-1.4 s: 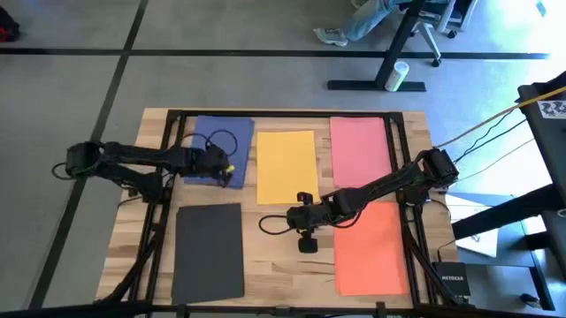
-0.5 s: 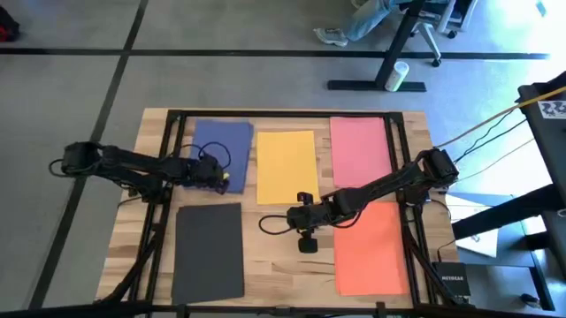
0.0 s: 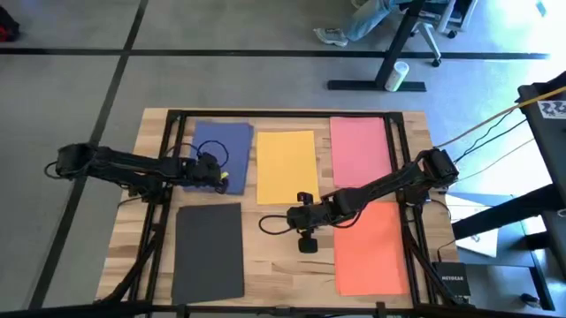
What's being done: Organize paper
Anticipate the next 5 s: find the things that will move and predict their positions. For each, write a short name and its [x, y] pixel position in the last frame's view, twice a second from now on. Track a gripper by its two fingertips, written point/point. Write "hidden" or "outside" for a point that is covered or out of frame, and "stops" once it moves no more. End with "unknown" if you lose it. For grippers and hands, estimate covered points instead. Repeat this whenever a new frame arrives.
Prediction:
left gripper: [209, 183]/[210, 179] [213, 182]/[214, 178] [216, 180]/[217, 177] [220, 179]/[221, 175] [223, 175]/[224, 171] [225, 173]/[226, 170] [225, 173]/[226, 169] [225, 172]/[226, 168] [221, 168]/[221, 165] stops

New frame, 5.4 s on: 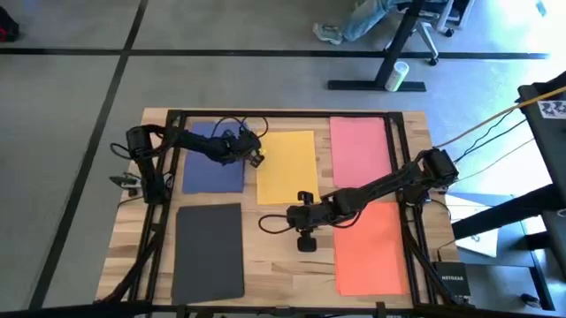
left gripper: [221, 164]/[221, 162] [219, 165]/[219, 163] [215, 170]/[215, 168] [212, 174]/[212, 171] [208, 174]/[208, 171] [207, 176]/[208, 173] [211, 181]/[212, 179] [211, 186]/[212, 184] [212, 192]/[213, 189] [206, 196]/[207, 193] [207, 203]/[208, 200]
right gripper: [298, 222]/[298, 226] [298, 222]/[298, 226] [298, 222]/[298, 226] [298, 222]/[298, 226] [298, 222]/[298, 226] [298, 222]/[298, 226] [302, 220]/[302, 224] [313, 215]/[313, 218] [323, 209]/[324, 212] [334, 201]/[335, 204] [344, 195]/[345, 198]

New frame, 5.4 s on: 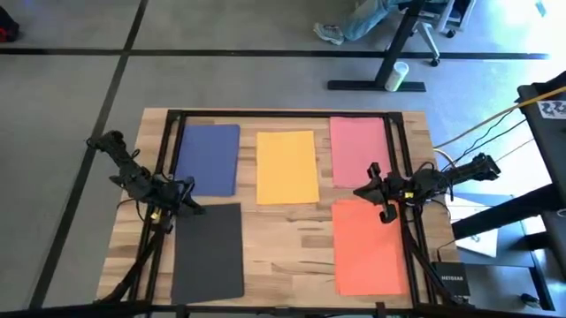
left gripper: [204, 213]/[205, 210] [210, 199]/[210, 196] [215, 184]/[216, 182] [218, 175]/[218, 172] [218, 169]/[218, 167] stops
right gripper: [353, 191]/[354, 193] [351, 190]/[352, 193] [350, 189]/[350, 192] [349, 185]/[349, 187] [348, 177]/[348, 180] [345, 173]/[345, 175] stops

